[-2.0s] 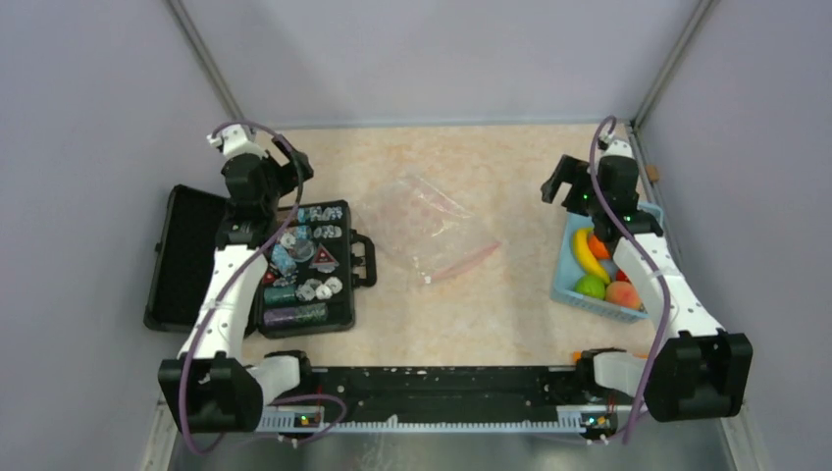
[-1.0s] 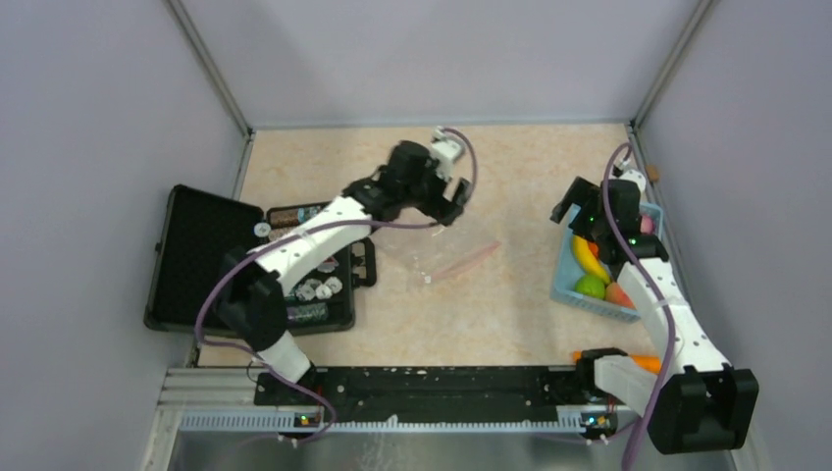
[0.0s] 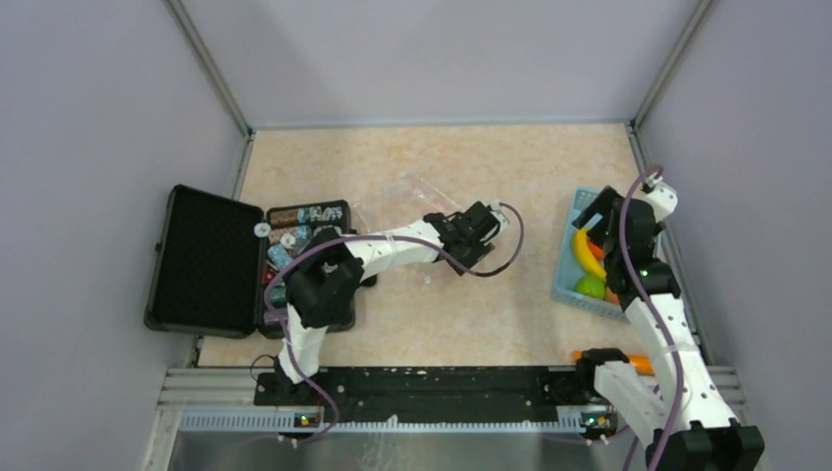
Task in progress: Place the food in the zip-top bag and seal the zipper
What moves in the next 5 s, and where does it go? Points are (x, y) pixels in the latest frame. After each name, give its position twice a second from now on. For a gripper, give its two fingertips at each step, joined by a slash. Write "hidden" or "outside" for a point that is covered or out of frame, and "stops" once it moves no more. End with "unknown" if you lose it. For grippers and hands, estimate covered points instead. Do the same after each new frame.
clear zip-top bag: (426, 228) (422, 224) (419, 215) (419, 212) (422, 205) (426, 199) (438, 197) (448, 204) (452, 209) stops
robot's left gripper: (447, 248)/(461, 264) (455, 251)/(456, 251) (457, 236)/(457, 236) (452, 226)/(452, 226) (447, 211)/(447, 211) (448, 204)/(448, 204) (460, 199)/(460, 199) (468, 210)/(468, 210) (468, 210)/(468, 210) (454, 200)/(454, 200) (460, 205)/(473, 211)
robot's right gripper: (586, 211)/(617, 232) (579, 219)/(609, 239) (571, 225)/(600, 245) (563, 227)/(592, 248) (556, 231)/(586, 251) (545, 226)/(570, 242) (502, 208)/(516, 218) (479, 205)/(491, 211) (482, 216)/(484, 217) stops

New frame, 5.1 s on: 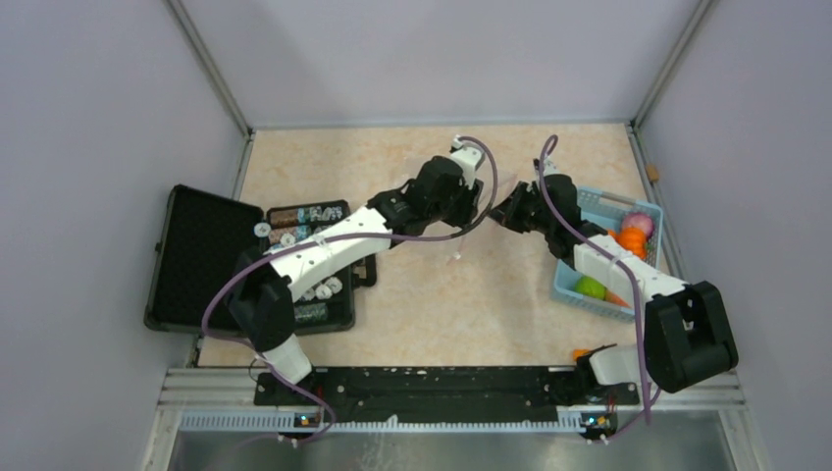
robot's left gripper: (462, 205)/(476, 212) (463, 210)/(484, 222) (459, 211)/(475, 220) (457, 209)/(468, 215) (467, 212)/(468, 213) (455, 203)/(455, 203) (459, 193)/(459, 193) (455, 200)/(455, 200) stops
robot's right gripper: (488, 213)/(488, 213) (485, 213)/(486, 214) (483, 212)/(483, 213) (483, 211)/(483, 211) (482, 214)/(483, 214) (492, 226)/(492, 226) (483, 221)/(494, 224) (513, 212)/(536, 218) (578, 223)/(608, 246) (588, 237)/(613, 257) (577, 247)/(597, 260)

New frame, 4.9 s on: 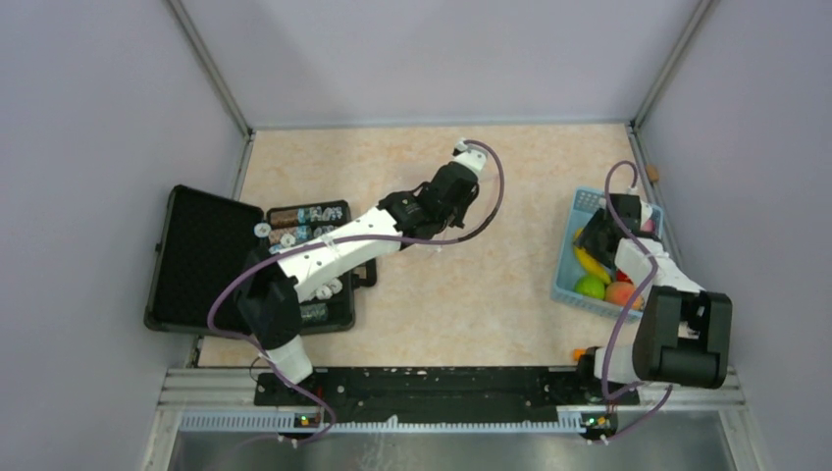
clear zip-top bag: (441, 204) (441, 204) (441, 204) (441, 204) (441, 204) (442, 204) (449, 209) (465, 214) (469, 218) (457, 206) (435, 145)
yellow banana: (586, 256) (585, 255) (576, 249) (561, 225) (528, 217) (504, 229) (503, 220) (501, 219) (484, 224) (452, 222) (445, 180)
green round fruit: (590, 288) (573, 282) stops
robot's left gripper: (456, 205)/(456, 205) (457, 206)/(457, 206) (457, 206)/(457, 206) (456, 205)/(456, 205) (459, 202)/(459, 202) (460, 202)/(460, 202) (473, 209)/(473, 209) (490, 215)/(490, 215) (487, 216)/(487, 216) (476, 205)/(476, 205) (423, 129)/(423, 129)
robot's right gripper: (581, 246)/(601, 260) (576, 249)/(589, 256) (570, 237)/(579, 243) (561, 214)/(570, 218) (516, 216)/(521, 214) (494, 231)/(498, 227) (489, 215)/(495, 214) (488, 209)/(496, 211) (484, 208)/(498, 212) (491, 202)/(506, 206) (531, 188)/(556, 196)

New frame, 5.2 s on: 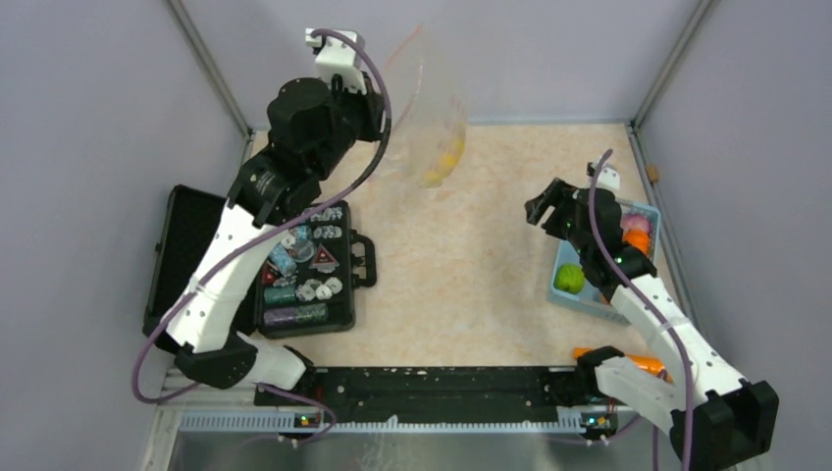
clear zip-top bag: (425, 115) (425, 169) (437, 197) (438, 198) (438, 197) (437, 194) (437, 194) (437, 194) (437, 194) (440, 200) (443, 209)
yellow banana: (446, 157) (419, 210) (408, 225) stops
green round fruit: (569, 278) (569, 278) (569, 278) (569, 278) (568, 279) (568, 280) (567, 278) (574, 264) (568, 243) (543, 215) (512, 208)
robot's left gripper: (388, 99)/(388, 99) (422, 153)/(422, 153) (452, 187)/(452, 187) (454, 188)/(454, 188) (455, 185)/(455, 185) (454, 182)/(454, 182) (454, 182)/(454, 182) (454, 182)/(454, 182) (455, 183)/(455, 183) (459, 187)/(459, 187) (465, 198)/(465, 198)
robot's right gripper: (529, 202)/(555, 212) (580, 218)/(610, 236) (564, 241)/(592, 260) (574, 259)/(597, 280) (561, 266)/(584, 283) (560, 269)/(583, 284) (558, 271)/(579, 286) (568, 253)/(587, 268) (575, 233)/(594, 248) (540, 201)/(553, 210) (507, 203)/(517, 204)

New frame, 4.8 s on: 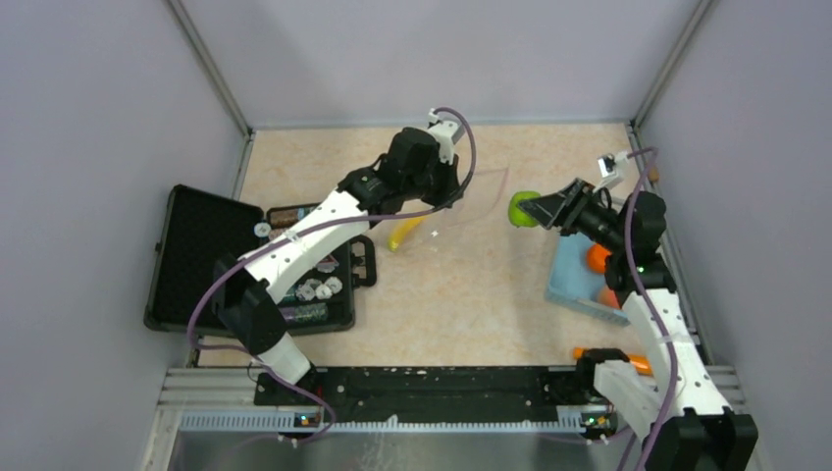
green round fruit: (525, 208) (505, 207) (495, 203) (471, 207) (435, 217) (406, 224) (409, 221) stops
robot's right gripper: (520, 202)/(531, 205) (489, 201)/(501, 200) (482, 196)/(497, 196) (477, 203)/(495, 203) (473, 202)/(494, 202) (482, 196)/(505, 195) (545, 200)/(579, 213) (584, 225)/(617, 249) (610, 212)/(644, 232) (622, 225)/(653, 244) (619, 247)/(644, 262)

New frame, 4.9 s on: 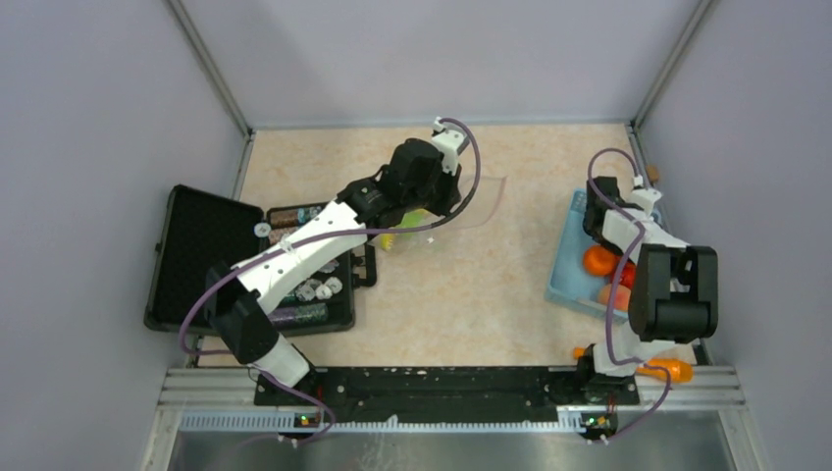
red-orange ribbed fruit: hidden hidden (588, 230) (578, 219) (549, 192) (505, 200) (481, 201) (454, 213) (426, 208) stops
robot's right gripper: (619, 247)/(644, 261) (621, 236)/(641, 250) (585, 222)/(605, 235) (566, 218)/(586, 229) (543, 193)/(559, 197) (495, 209)/(505, 201) (472, 206)/(488, 200) (468, 206)/(492, 198) (480, 192)/(507, 184) (542, 182)/(580, 188) (589, 214)/(624, 237)

